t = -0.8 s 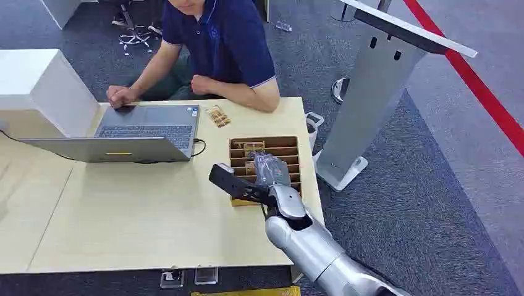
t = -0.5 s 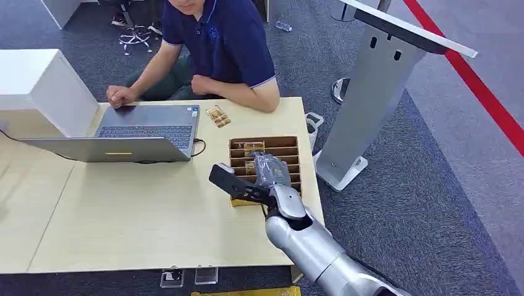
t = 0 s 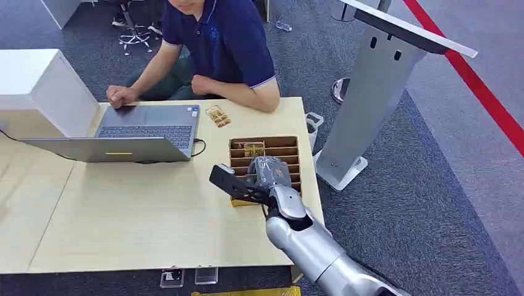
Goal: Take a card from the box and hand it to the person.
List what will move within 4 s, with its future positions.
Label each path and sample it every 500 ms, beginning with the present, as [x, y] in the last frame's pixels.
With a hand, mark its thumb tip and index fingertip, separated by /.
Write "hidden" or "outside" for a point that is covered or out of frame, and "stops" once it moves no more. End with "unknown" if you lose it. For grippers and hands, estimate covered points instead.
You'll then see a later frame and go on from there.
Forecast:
small gold card: hidden hidden hidden hidden [212, 100] [209, 99] [212, 105] [214, 110] [216, 114]
five-fingered robot hand: [249, 173]/[252, 164] [248, 178]/[251, 169] [233, 149]/[235, 140] [218, 120]/[220, 111] [210, 105]/[208, 89] [210, 114]/[201, 77] [242, 151]/[242, 117] [274, 188]/[283, 157] [293, 210]/[308, 182]
human hand on the left: [120, 102]/[114, 105] [107, 77]/[115, 79] [146, 84]/[152, 89] [185, 91]/[188, 98] [209, 94]/[211, 106] [210, 92]/[216, 110] [215, 98]/[219, 114] [220, 104]/[222, 117] [223, 107]/[224, 119]

